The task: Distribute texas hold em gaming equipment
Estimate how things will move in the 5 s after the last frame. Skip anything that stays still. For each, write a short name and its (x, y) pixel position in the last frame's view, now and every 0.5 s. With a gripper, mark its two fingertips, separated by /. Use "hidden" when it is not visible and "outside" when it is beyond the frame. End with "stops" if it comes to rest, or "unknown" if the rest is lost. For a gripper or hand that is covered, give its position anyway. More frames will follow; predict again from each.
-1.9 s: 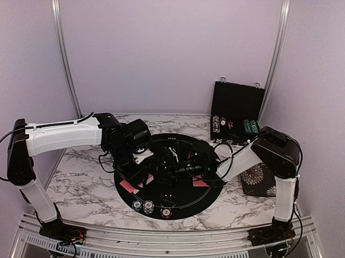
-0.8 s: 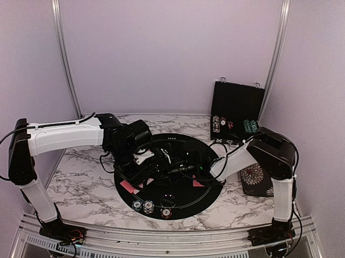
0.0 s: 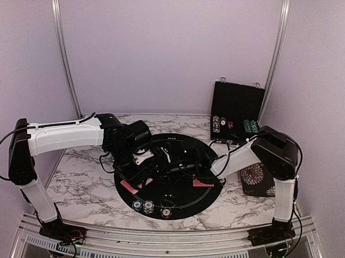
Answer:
right gripper: (144, 172)/(147, 177) (147, 172)/(148, 175) (147, 172)/(148, 175) (147, 172)/(148, 175) (147, 172)/(148, 175) (147, 172)/(148, 175) (149, 171)/(150, 174) (150, 171)/(151, 175) stops

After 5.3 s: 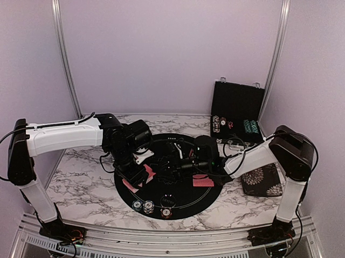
red-backed card deck: (138, 180) (138, 180) (138, 180) (137, 180) (137, 180) (136, 180) (135, 180) (134, 180) (133, 179) (132, 178) (130, 178)
red-backed playing card: (143, 174) (143, 174) (143, 174) (143, 174) (145, 173) (147, 172) (152, 169) (158, 166) (165, 163) (171, 166) (172, 171)
left gripper: (141, 188)/(140, 185) (141, 188)/(140, 185) (141, 188)/(140, 185) (140, 189)/(139, 186) (139, 189)/(138, 186) (139, 189)/(138, 186) (138, 189)/(137, 186) (137, 188)/(136, 186) (136, 188)/(134, 185) (134, 187)/(133, 184) (133, 187)/(132, 184)
right gripper: (153, 170)/(155, 174) (153, 169)/(155, 175) (153, 170)/(155, 175) (153, 171)/(155, 174) (155, 170)/(156, 172) (157, 168)/(158, 170) (163, 165)/(164, 167) (170, 162)/(171, 164) (178, 160)/(179, 161) (183, 162)/(184, 163) (183, 167)/(184, 168)

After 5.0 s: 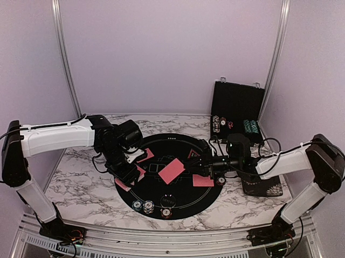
red-backed playing card: (172, 171) (172, 174) (165, 173) (159, 180) (159, 182) (150, 178) (140, 181) (139, 183) (139, 185) (140, 188) (141, 189)
right gripper: (183, 167)/(184, 168) (183, 169)/(184, 171) (175, 168)/(176, 169) (168, 173)/(169, 175) (168, 175)/(169, 177) (159, 172)/(160, 174) (148, 174)/(149, 176) (147, 176)/(148, 178) (147, 178)/(148, 180) (147, 180)/(150, 182) (149, 176)/(152, 183)

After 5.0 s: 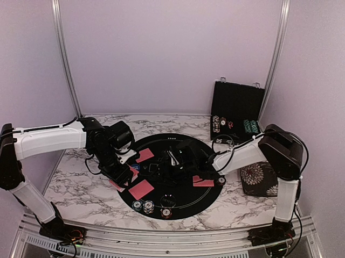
red-backed card deck: (124, 178) (125, 178) (128, 178) (130, 178) stops
red-backed playing card: (127, 174) (128, 174) (131, 173) (133, 173) (134, 173) (134, 173) (134, 172) (135, 171) (137, 170) stops
left gripper: (127, 188)/(126, 184) (127, 188)/(126, 184) (132, 188)/(130, 184) (134, 188)/(131, 184) stops
right gripper: (149, 177)/(153, 183) (143, 169)/(146, 177) (143, 166)/(145, 174) (140, 166)/(143, 172) (138, 166)/(140, 171) (137, 167)/(139, 170) (137, 167)/(139, 169) (138, 168)/(140, 169) (140, 166)/(141, 168) (143, 166)/(144, 168) (144, 165)/(145, 167)

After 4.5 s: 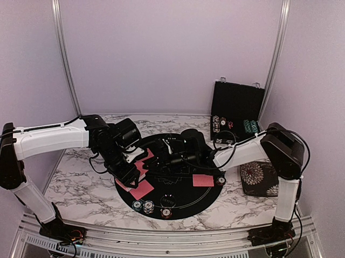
red-backed card deck: (131, 178) (131, 178) (131, 178) (130, 178) (130, 178) (129, 178) (127, 177) (125, 177) stops
red-backed playing card: (137, 170) (139, 169) (140, 169) (141, 167) (144, 165) (147, 162) (150, 157) (152, 151) (147, 146) (147, 149) (145, 152)
left gripper: (136, 188)/(133, 184) (136, 188)/(133, 184) (136, 188)/(133, 184) (136, 188)/(132, 184) (136, 188)/(132, 184) (135, 188)/(131, 184) (132, 187)/(129, 183) (130, 187)/(127, 183) stops
right gripper: (143, 166)/(144, 168) (144, 165)/(145, 167) (146, 164)/(147, 165) (147, 162)/(148, 164) (150, 160)/(151, 161) (155, 156)/(156, 158) (158, 152)/(159, 153) (161, 146)/(162, 148) (154, 142)/(155, 144) (151, 145)/(152, 147) (150, 149)/(151, 150)

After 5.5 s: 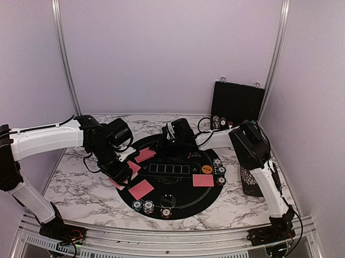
red-backed card deck: (123, 176) (123, 176) (125, 177) (128, 179) stops
red-backed playing card: (128, 169) (128, 169) (130, 170) (133, 172) (135, 173) (136, 173) (136, 173) (136, 173) (136, 172) (139, 170) (142, 168)
left gripper: (127, 185)/(125, 182) (127, 185)/(125, 182) (129, 187)/(126, 183) (133, 189)/(130, 185) stops
right gripper: (149, 147)/(153, 151) (150, 143)/(153, 149) (154, 143)/(156, 150) (152, 156)/(154, 163) (147, 162)/(150, 168) (141, 164)/(144, 170) (139, 167)/(141, 171) (139, 169)/(141, 171) (140, 169)/(142, 171) (144, 166)/(146, 168) (148, 163)/(150, 164)

